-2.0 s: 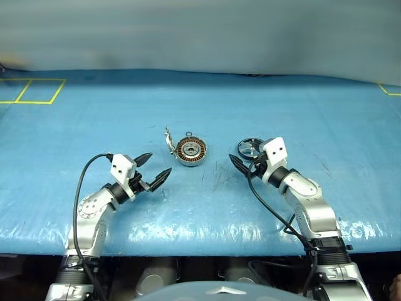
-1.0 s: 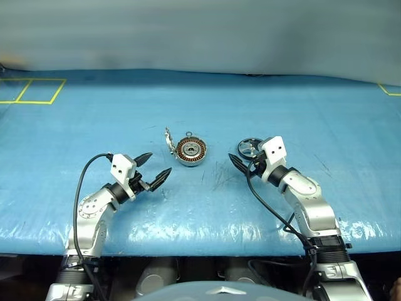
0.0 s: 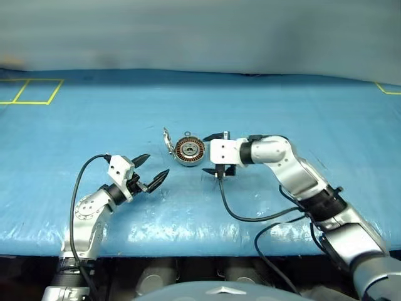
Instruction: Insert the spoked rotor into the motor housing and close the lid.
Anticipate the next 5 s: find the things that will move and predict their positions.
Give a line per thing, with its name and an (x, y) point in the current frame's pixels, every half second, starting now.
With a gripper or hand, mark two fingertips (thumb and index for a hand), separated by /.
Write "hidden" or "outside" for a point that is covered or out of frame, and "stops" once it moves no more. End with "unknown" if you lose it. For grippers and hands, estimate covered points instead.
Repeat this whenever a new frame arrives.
motor housing with hinged lid: (187, 149) (187, 149) (184, 149) (184, 150) (198, 163) (214, 166) (222, 168) (224, 170) (211, 171) (206, 171) (206, 171)
left gripper: (150, 154)/(169, 169) (150, 161)/(170, 176) (150, 162)/(170, 177) (150, 162)/(169, 176) (149, 163)/(169, 177) (149, 169)/(169, 182) (154, 171)/(174, 185) (155, 172)/(174, 187) (154, 173)/(174, 187) (154, 167)/(174, 182) (156, 155)/(174, 171)
right gripper: (202, 169)/(202, 140) (197, 162)/(190, 137) (195, 167)/(186, 149) (195, 165)/(187, 152) (204, 182)/(198, 168) (206, 187)/(212, 174) (205, 183)/(218, 171) (204, 182)/(219, 172) (198, 179)/(213, 166) (195, 157)/(219, 146) (213, 161)/(236, 146)

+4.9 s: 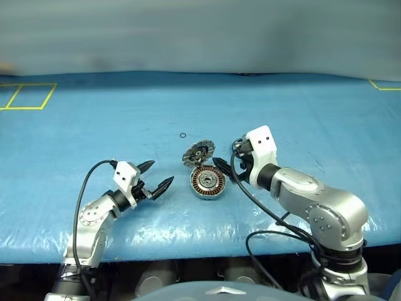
small black ring: (184, 135) (184, 135) (189, 134) (189, 134) (189, 134) (189, 134) hidden hidden (180, 136) (165, 156) (188, 179)
left gripper: (155, 161)/(174, 176) (156, 134)/(175, 150) (173, 129)/(189, 142) (177, 131)/(192, 144) (182, 132)/(197, 142) (184, 132)/(200, 143) (186, 133)/(195, 139) (187, 134)/(193, 137) (177, 134)/(182, 137) (164, 154)/(167, 159) (188, 176)/(189, 183)
right gripper: (212, 158)/(236, 144) (217, 172)/(236, 156) (213, 171)/(232, 155) (217, 167)/(238, 153) (221, 167)/(243, 154) (230, 169)/(254, 157) (234, 168)/(259, 157) (235, 164)/(260, 152) (230, 164)/(254, 152) (224, 174)/(244, 161) (217, 185)/(235, 169)

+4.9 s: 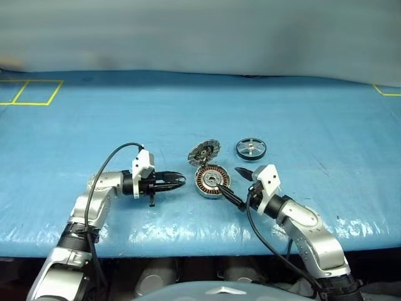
small black ring: (184, 179) (202, 178) (208, 178) (213, 177) stops
left gripper: (184, 176)/(185, 183) (203, 174)/(204, 183) (208, 173)/(209, 182) (213, 173)/(214, 181) (215, 174)/(216, 182) (216, 175)/(216, 183) (216, 173)/(216, 183) (207, 177)/(208, 188) (193, 177)/(195, 186) (189, 175)/(192, 183) (189, 174)/(192, 182)
right gripper: (217, 184)/(235, 168) (218, 187)/(236, 172) (218, 187)/(237, 171) (219, 186)/(237, 171) (219, 186)/(237, 171) (219, 186)/(237, 171) (218, 187)/(236, 171) (215, 181)/(228, 169) (212, 177)/(218, 171) (211, 176)/(214, 173) (211, 178)/(213, 175)

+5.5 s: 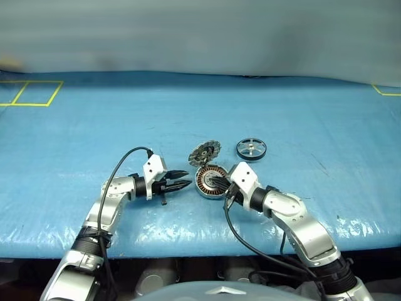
right gripper: (210, 180)/(212, 177) (214, 179)/(216, 176) (216, 177)/(218, 174) (215, 177)/(217, 174) (214, 177)/(221, 169) (211, 179)/(219, 169) (210, 178)/(215, 172) (213, 177)/(216, 174) stops

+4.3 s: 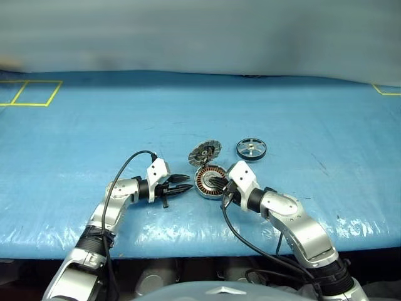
spoked rotor: (252, 149) (252, 149) (252, 149) (252, 149) (252, 149) (252, 149) (241, 150) (222, 150) (204, 150) (197, 156) (197, 156)
left gripper: (190, 177)/(194, 186) (191, 177)/(194, 186) (191, 177)/(195, 186) (192, 177)/(195, 186) (189, 178)/(192, 186) (186, 179)/(189, 186) (185, 179)/(189, 186) (185, 179)/(189, 187) (185, 179)/(189, 187) (179, 172)/(183, 179) (180, 154)/(182, 162)
right gripper: (209, 181)/(212, 177) (210, 179)/(213, 176) (211, 177)/(213, 174) (213, 177)/(216, 175) (229, 165)/(233, 161) (245, 153)/(251, 148) (248, 149)/(255, 144) (248, 150)/(255, 144) (249, 151)/(256, 145) (245, 153)/(252, 147) (234, 166)/(240, 160)
human hand: outside outside outside outside outside outside outside outside (216, 144)/(184, 145) (293, 104)/(256, 108) outside

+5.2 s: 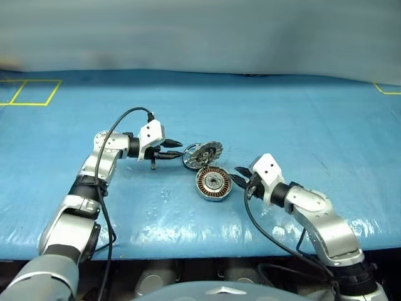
left gripper: (183, 145)/(184, 154) (193, 145)/(188, 155) (198, 147)/(190, 159) (200, 153)/(192, 164) (200, 152)/(193, 163) (201, 150)/(194, 160) (202, 148)/(195, 158) (202, 149)/(195, 160) (200, 154)/(195, 163) (199, 153)/(195, 160) (197, 153)/(194, 157)
right gripper: (229, 174)/(234, 168) (226, 183)/(233, 176) (227, 186)/(234, 179) (229, 186)/(235, 179) (230, 186)/(236, 180) (230, 187)/(237, 181) (230, 186)/(237, 180) (229, 186)/(236, 180) (229, 187)/(236, 181) (229, 185)/(236, 179) (229, 183)/(236, 177)

